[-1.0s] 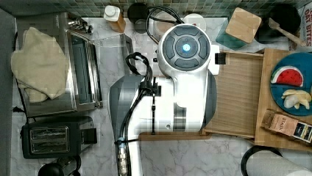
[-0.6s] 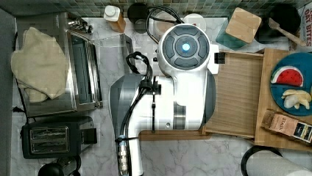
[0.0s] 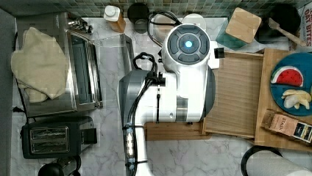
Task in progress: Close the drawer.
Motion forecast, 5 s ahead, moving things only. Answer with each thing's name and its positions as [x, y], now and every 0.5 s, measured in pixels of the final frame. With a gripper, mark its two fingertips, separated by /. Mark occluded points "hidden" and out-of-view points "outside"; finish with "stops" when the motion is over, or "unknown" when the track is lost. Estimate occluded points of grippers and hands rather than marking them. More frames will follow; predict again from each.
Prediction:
wooden drawer with black handle: [234, 93] [234, 93] [234, 93] [234, 93] [234, 93] [234, 93] [235, 93] [240, 94] [253, 95] [271, 96] [276, 97]
gripper: [178, 70]/[174, 66] [178, 71]/[174, 69] [182, 73]/[178, 71] [182, 74]/[178, 73] [185, 82]/[181, 81] [192, 81]/[188, 81] [195, 83]/[191, 82] [198, 81]/[195, 81] [211, 83]/[207, 84] [241, 89]/[237, 88] [247, 92]/[243, 91]

